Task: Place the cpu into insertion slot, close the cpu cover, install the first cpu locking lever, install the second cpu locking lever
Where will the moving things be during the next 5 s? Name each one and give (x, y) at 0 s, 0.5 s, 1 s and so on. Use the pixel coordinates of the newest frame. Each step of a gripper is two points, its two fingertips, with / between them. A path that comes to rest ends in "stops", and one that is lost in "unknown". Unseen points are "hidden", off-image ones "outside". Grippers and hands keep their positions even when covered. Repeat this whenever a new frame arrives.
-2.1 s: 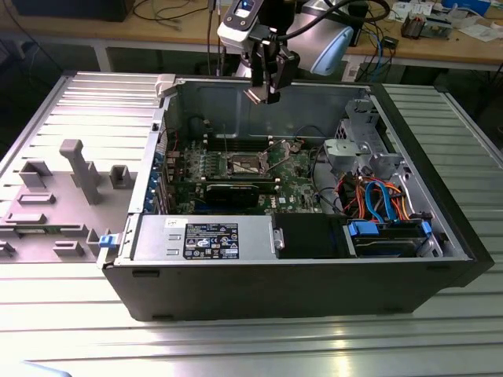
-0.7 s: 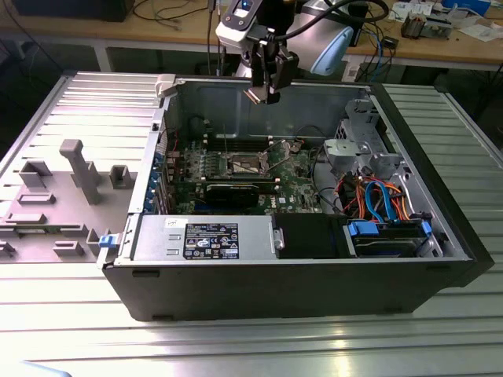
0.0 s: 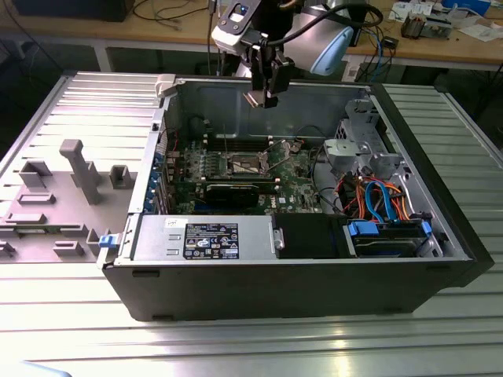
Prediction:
square CPU chip: (259, 97) (258, 100) (258, 103) (257, 104) (257, 104) (257, 105) (257, 106) (257, 108) (256, 111) (256, 113) (255, 116)
gripper: (268, 106)/(258, 92) (267, 110)/(258, 95) (266, 113)/(258, 98) (265, 114)/(257, 99) (265, 114)/(257, 99) (265, 114)/(257, 99) (265, 114)/(257, 100) (264, 117)/(258, 103) (262, 120)/(257, 105) (262, 123)/(257, 108) (261, 125)/(256, 110)

